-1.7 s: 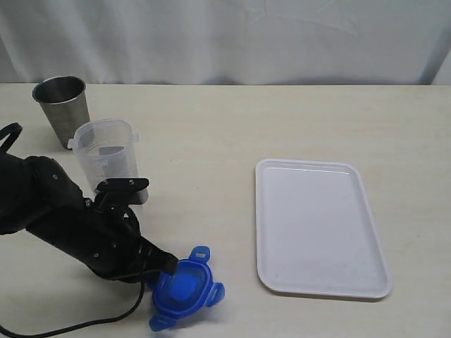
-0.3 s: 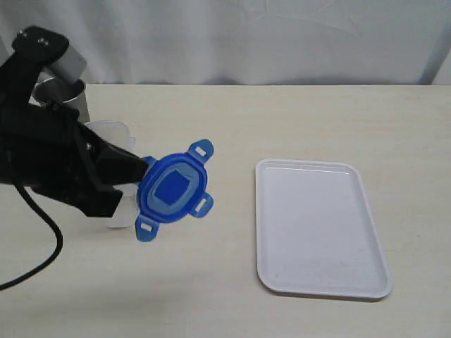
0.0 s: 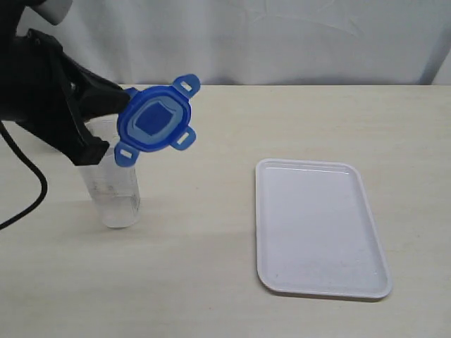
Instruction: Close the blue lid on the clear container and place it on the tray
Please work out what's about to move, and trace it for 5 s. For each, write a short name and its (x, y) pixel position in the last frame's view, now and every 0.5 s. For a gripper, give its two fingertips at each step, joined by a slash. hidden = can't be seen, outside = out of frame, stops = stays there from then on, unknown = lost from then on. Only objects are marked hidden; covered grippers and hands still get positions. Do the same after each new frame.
blue lid: (154, 118) (127, 86) (104, 65) (97, 78) (97, 92) (96, 95) (97, 100) (99, 96) (97, 95) (96, 96) (98, 99)
robot's left gripper: (122, 98)/(124, 100) (96, 31)/(97, 33) (84, 40)/(85, 42) (78, 62)/(79, 64) (85, 69)/(85, 72) (83, 73)/(83, 76) (82, 79)/(82, 81) (86, 73)/(86, 76) (81, 69)/(82, 72) (83, 75)/(84, 77) (84, 81)/(84, 83)

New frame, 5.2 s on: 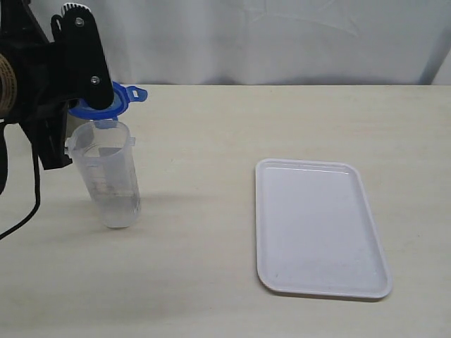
blue lid: (99, 100) (98, 102) (104, 105) (99, 108) (96, 113) (95, 122) (96, 129) (94, 133) (95, 136) (102, 138) (102, 137)
robot's left gripper: (84, 82)/(85, 85) (81, 87)/(82, 90) (91, 94)/(92, 96) (87, 101)/(88, 103) (88, 116)/(89, 118) (86, 135)/(87, 137) (85, 150)/(85, 152) (86, 156)/(86, 158) (89, 158)/(89, 162) (93, 147)/(96, 162) (71, 107)/(81, 118)

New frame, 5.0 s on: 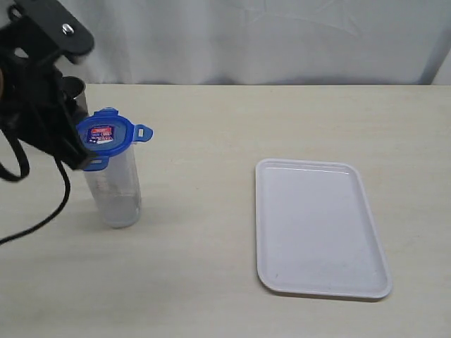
robot's left gripper: (71, 107)/(81, 118) (89, 110)/(99, 116) (107, 120)/(116, 126) (115, 128)/(124, 136) (112, 136)/(120, 144) (94, 81)/(94, 81) (5, 76)/(5, 76) (112, 123)/(112, 123) (108, 128)/(108, 128) (109, 130)/(109, 130) (119, 130)/(119, 130)

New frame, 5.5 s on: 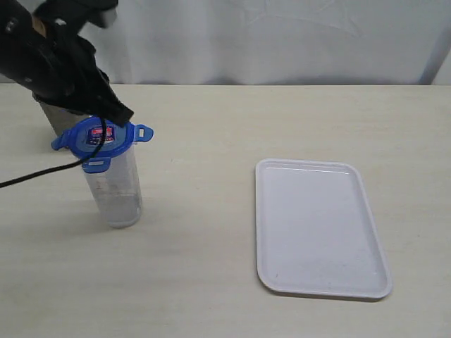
blue lid: (102, 137) (102, 137) (102, 137) (102, 137) (102, 137) (103, 136) (106, 135) (112, 134) (113, 134) stops
clear plastic container: (111, 177) (111, 177) (111, 177) (111, 177) (111, 177) (111, 177) (115, 176) (121, 173) stops
robot's left gripper: (117, 111)/(117, 111) (50, 105)/(97, 132) (44, 194)/(94, 213) (57, 202)/(116, 230) (63, 198)/(122, 228) (87, 197)/(140, 231) (99, 182)/(151, 212) (105, 170)/(156, 203) (103, 156)/(157, 184) (103, 155)/(157, 183) (114, 157)/(151, 177)

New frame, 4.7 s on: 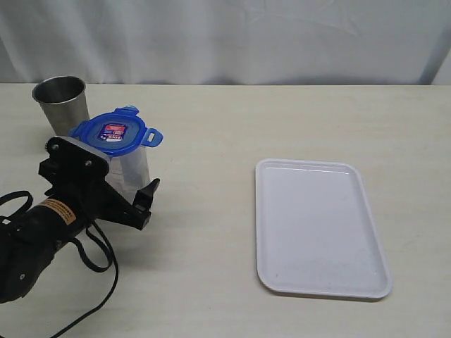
blue lid: (113, 134) (118, 134) (136, 142) (156, 156) (161, 174) (162, 186) (164, 188) (165, 186) (165, 183) (165, 180) (158, 180)
clear plastic container: (122, 173) (124, 172) (142, 180) (162, 195) (169, 215) (170, 225) (167, 226) (165, 223) (165, 220) (165, 217) (161, 217)
robot's left gripper: (104, 153)/(158, 182) (114, 159)/(152, 176) (144, 169)/(177, 193) (165, 166)/(190, 200) (187, 201)/(187, 250) (188, 206)/(185, 256) (184, 205)/(183, 254) (179, 199)/(182, 245) (179, 198)/(182, 244) stops
robot's right gripper: outside outside outside outside outside outside outside (427, 20)/(445, 22) (248, 135)/(268, 128) (196, 154)/(220, 149) (183, 180)/(208, 176)

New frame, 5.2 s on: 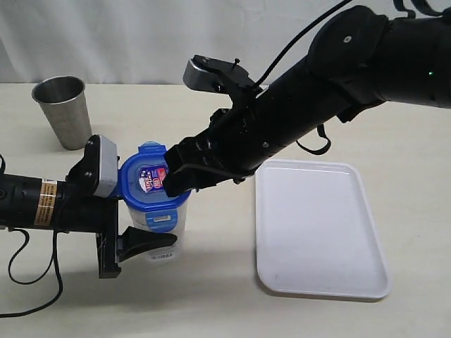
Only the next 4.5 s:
blue lid: (155, 180) (149, 180) (149, 177) (153, 179) (157, 180) (158, 179) (153, 177) (150, 175) stops
clear plastic container: (159, 217) (153, 215) (153, 213) (156, 215) (158, 217) (159, 217) (155, 216) (152, 213) stops
robot's left gripper: (174, 195)/(178, 240) (169, 195)/(174, 238) (168, 193)/(174, 236) (172, 192)/(179, 235) (172, 193)/(179, 235) (172, 193)/(178, 235) (169, 194)/(176, 235) (166, 191)/(175, 230) stops
robot's right gripper: (166, 186)/(198, 181) (158, 190)/(185, 189) (159, 184)/(185, 181) (161, 156)/(195, 144) (166, 201)/(175, 166) (175, 202)/(178, 163) (169, 210)/(170, 173) (159, 213)/(155, 180) (159, 207)/(155, 174) (159, 205)/(158, 172)

